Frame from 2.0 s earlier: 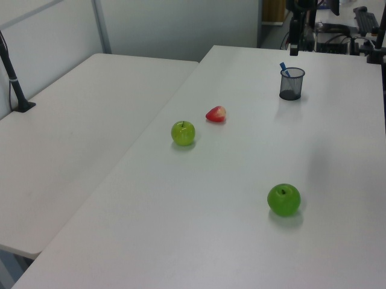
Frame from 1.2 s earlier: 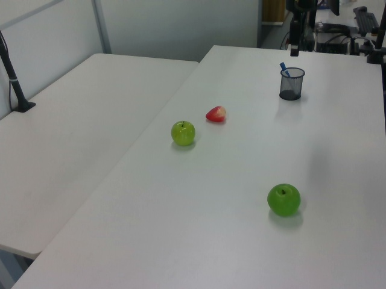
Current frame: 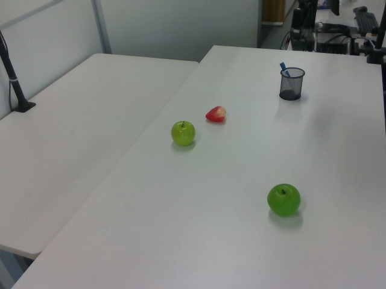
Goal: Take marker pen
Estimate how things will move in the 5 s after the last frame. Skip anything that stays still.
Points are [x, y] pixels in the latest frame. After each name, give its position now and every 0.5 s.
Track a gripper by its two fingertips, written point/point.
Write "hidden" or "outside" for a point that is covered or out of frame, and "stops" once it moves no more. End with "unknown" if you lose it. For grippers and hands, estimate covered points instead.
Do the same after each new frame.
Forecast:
blue and white marker pen: [290, 79] [290, 79] [290, 79] [290, 79] [291, 80] [291, 79] [291, 77] [291, 75] [291, 69] [292, 52] [291, 47]
gripper: [306, 28]/[296, 39] [296, 36]/[286, 46] [291, 50]/[280, 59] [288, 59]/[278, 69] [284, 66]/[278, 72] [283, 66]/[279, 70] [282, 64]/[280, 67] [282, 63]/[280, 65] [283, 55]/[281, 57] [283, 35]/[281, 37] [283, 31]/[280, 33]

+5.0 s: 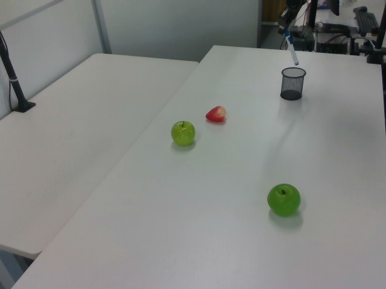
blue and white marker pen: [291, 47] [279, 51] [277, 75] [287, 103] [289, 130] [290, 139] [290, 145] [286, 153] stops
gripper: [283, 31]/[280, 33] [268, 33]/[265, 34] [263, 62]/[261, 63] [270, 91]/[268, 93] [269, 121]/[268, 123] [270, 131]/[269, 134] [270, 134]/[269, 137] [271, 131]/[268, 138] [271, 124]/[266, 138] [264, 104]/[258, 118] [280, 49]/[272, 62]

